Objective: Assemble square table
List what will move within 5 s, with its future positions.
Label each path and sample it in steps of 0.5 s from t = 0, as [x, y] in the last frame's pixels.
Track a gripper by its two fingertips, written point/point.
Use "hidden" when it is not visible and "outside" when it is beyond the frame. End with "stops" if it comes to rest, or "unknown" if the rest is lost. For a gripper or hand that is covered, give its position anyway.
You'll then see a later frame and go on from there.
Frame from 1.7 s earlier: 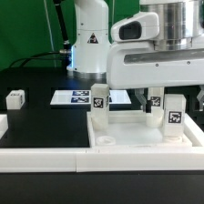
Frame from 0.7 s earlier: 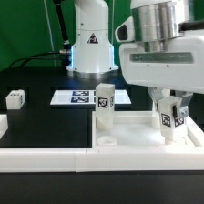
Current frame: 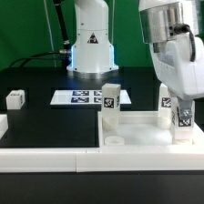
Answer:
white table leg: [183, 121] [184, 121] [184, 121] [184, 121] [185, 122] [187, 122] [185, 122] [185, 122] [185, 122] [185, 122] [187, 123]
gripper: [181, 112]/[185, 117] [173, 110]/[200, 117] [169, 110]/outside [177, 113]/[200, 114] [179, 112]/[191, 117] [188, 112]/[195, 118] [172, 110]/[202, 119] [164, 114]/outside [176, 115]/[194, 117] [175, 115]/[189, 120] [182, 114]/[186, 119]

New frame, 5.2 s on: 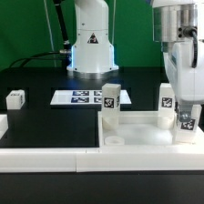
gripper: [182, 113]/[186, 120] [171, 113]/outside [167, 115]/outside [177, 115]/[196, 118] [184, 115]/[193, 121] [188, 114]/[190, 121] [175, 116]/[201, 128] [166, 116]/outside [172, 117]/[200, 118] [177, 116]/[195, 119] [180, 116]/[191, 121]

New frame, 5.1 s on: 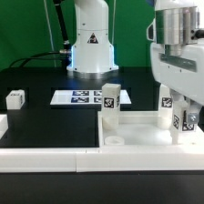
white table leg: [184, 124] [181, 124] stops
gripper: [183, 116]/[191, 121] [185, 116]/[184, 122] [183, 116]/[182, 121] [192, 98]/[193, 108] [195, 69]/[196, 74] [194, 70]/[196, 75] [192, 71]/[196, 76] [139, 54]/[153, 53] [135, 57]/[162, 53] [98, 58]/[130, 55] [46, 46]/[78, 43]

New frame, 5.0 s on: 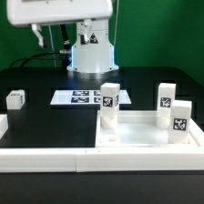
white table leg: [16, 99] [16, 99] [16, 99] [16, 99] [16, 99] [16, 99] [16, 99] [16, 99] [17, 99] [18, 92] [18, 74]
gripper: [46, 46]/[78, 43] [47, 50]/[79, 47] [21, 69]/[50, 66] outside/[23, 77] outside/[17, 88] outside/[21, 93] outside/[26, 91] [3, 96]/[29, 95] [10, 95]/[22, 95] [10, 95]/[21, 95] [10, 67]/[22, 67]

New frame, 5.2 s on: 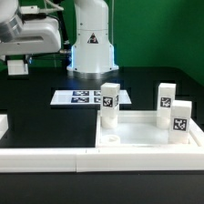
white table leg: [18, 67] [25, 64] [58, 49] [68, 59] [102, 69] [105, 66] [107, 82] [109, 98] [110, 107] [112, 112] [113, 117]
gripper: [12, 60]/[25, 59] [16, 60]/[30, 60] [50, 42]/[67, 43] [48, 48]/[64, 49] [99, 61]/[117, 62] [97, 58]/[116, 59] [73, 65]/[92, 65] [100, 93]/[118, 93] [102, 99]/[120, 99] [103, 102]/[121, 102] [103, 110]/[121, 110]

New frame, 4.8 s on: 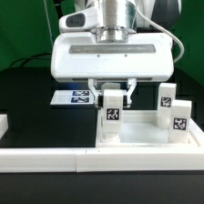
white table leg: [111, 102] [106, 102] [106, 102] stops
white table leg: [166, 102] [161, 101] [161, 101] [161, 101] [161, 101] [161, 101] [161, 101] [162, 101] stops
white table leg: [113, 115] [114, 120] [112, 120] [112, 120] [112, 120] [112, 120] [112, 119] [112, 119] [115, 119] [114, 119] [113, 120]
gripper: [103, 107]/[121, 107] [104, 112]/[122, 112] [95, 112]/[131, 112] [93, 112]/[132, 112] [92, 109]/[133, 107] [96, 117]/[136, 113] [96, 115]/[136, 112] [106, 113]/[124, 114] [112, 114]/[124, 119] [117, 117]/[122, 122] [107, 114]/[137, 120]

